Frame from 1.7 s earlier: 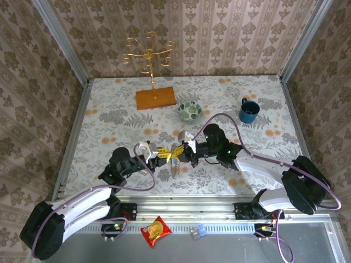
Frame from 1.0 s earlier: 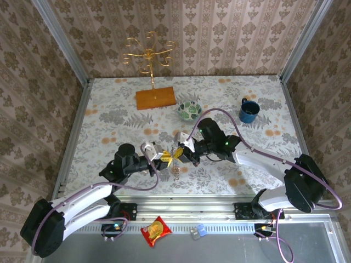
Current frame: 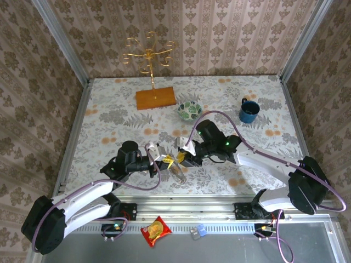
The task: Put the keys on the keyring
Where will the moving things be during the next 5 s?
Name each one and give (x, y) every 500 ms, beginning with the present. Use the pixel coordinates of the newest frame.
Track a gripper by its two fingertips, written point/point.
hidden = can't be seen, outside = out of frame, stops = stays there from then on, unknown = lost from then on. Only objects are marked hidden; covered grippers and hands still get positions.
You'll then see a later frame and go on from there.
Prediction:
robot's left gripper: (173, 160)/(173, 160) (173, 160)/(173, 160) (173, 157)/(173, 157) (174, 156)/(174, 156) (176, 158)/(176, 158) (173, 152)/(175, 158) (174, 155)/(175, 158) (174, 159)/(174, 159) (175, 158)/(175, 158) (174, 160)/(175, 160) (175, 162)/(176, 162)

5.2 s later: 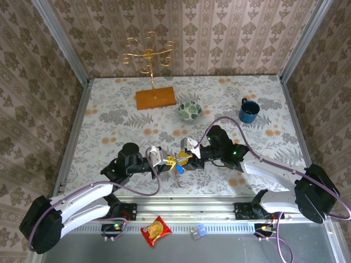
robot's right gripper: (179, 164)/(179, 156) (183, 162)/(185, 153) (178, 162)/(179, 156) (177, 163)/(178, 159) (179, 164)/(179, 163) (181, 164)/(181, 164) (181, 164)/(182, 162) (182, 165)/(183, 160) (183, 164)/(183, 164) (184, 163)/(186, 156) (186, 160)/(188, 152)

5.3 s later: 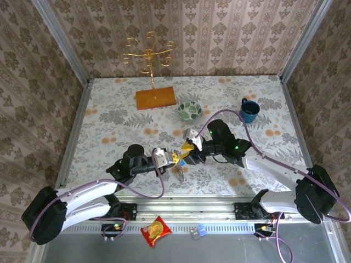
robot's right gripper: (180, 157)/(182, 149) (182, 158)/(184, 150) (181, 159)/(182, 153) (181, 159)/(181, 159) (180, 160)/(180, 160) (180, 162)/(180, 157) (182, 163)/(182, 157) (181, 162)/(181, 155) (184, 165)/(185, 156) (179, 162)/(180, 155) (178, 159)/(179, 156)

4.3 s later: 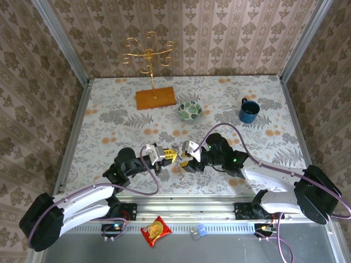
large metal keyring disc: (179, 164) (178, 164) (177, 164) (177, 164) (178, 165) (179, 165) (177, 161) (171, 154) (172, 155) (180, 159) (182, 159)
robot's left gripper: (176, 153)/(177, 154) (177, 153)/(177, 154) (176, 154)/(177, 154) (176, 155)/(176, 155) (176, 156)/(176, 156) (176, 153)/(178, 161) (158, 137)/(168, 151) (134, 128)/(150, 135) stops
robot's right gripper: (180, 164)/(182, 156) (178, 160)/(179, 155) (178, 157)/(178, 156) (180, 157)/(180, 156) (183, 156)/(183, 155) (183, 155)/(183, 155) (184, 152)/(184, 152) (162, 143)/(162, 143) (186, 148)/(186, 147) (202, 154)/(202, 154) (207, 157)/(207, 154)

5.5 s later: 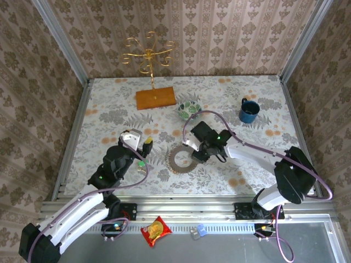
large metal keyring disc: (183, 159) (183, 159) (183, 159) (183, 159) (183, 159) (183, 159) (182, 159) (181, 160) (180, 162) (180, 163) (179, 165)
key with yellow tag: hidden hidden hidden hidden hidden hidden hidden (168, 147) (169, 149) (172, 152) (174, 155)
robot's left gripper: (134, 131)/(149, 137) (137, 130)/(151, 135) (137, 131)/(152, 135) (137, 131)/(152, 135) (137, 131)/(152, 135) (138, 131)/(152, 136) (140, 134)/(153, 140) (160, 139)/(165, 147) (174, 151)/(175, 159) (177, 157)/(177, 159) (178, 157)/(178, 157)
robot's right gripper: (196, 157)/(200, 149) (188, 166)/(195, 164) (188, 171)/(193, 170) (189, 173)/(192, 173) (189, 174)/(191, 173) (190, 173)/(190, 173) (189, 163)/(189, 163) (185, 157)/(185, 157) (182, 157)/(182, 157) (180, 159)/(180, 158) (180, 161)/(181, 155)

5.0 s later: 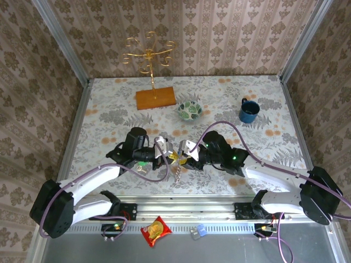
large metal keyring disc: (179, 165) (172, 159) (166, 154) (165, 157) (164, 159) (165, 161) (167, 160) (167, 159) (168, 157) (173, 157) (172, 163)
key with blue tag: hidden hidden hidden hidden (157, 178) (160, 178) (161, 177) (161, 176) (163, 174) (170, 177) (169, 184)
key with yellow tag: (174, 155) hidden hidden hidden (162, 155) (162, 155) (164, 153) (166, 152) (169, 150) (175, 148) (175, 155)
robot's left gripper: (178, 157)/(178, 157) (169, 145)/(170, 145) (160, 147)/(161, 147) (162, 156)/(163, 156) (164, 156)/(165, 155) (164, 153)/(164, 153) (166, 152)/(166, 152) (167, 151)/(167, 150) (148, 131)/(157, 125) (158, 139)/(162, 145) (170, 149)/(171, 157)
robot's right gripper: (179, 161)/(181, 155) (185, 157)/(187, 151) (167, 163)/(169, 158) (166, 162)/(167, 156) (168, 160)/(170, 154) (166, 159)/(168, 154) (167, 155)/(168, 150) (166, 151)/(167, 150) (169, 149)/(169, 149) (173, 149)/(174, 149) (175, 157)/(175, 157)

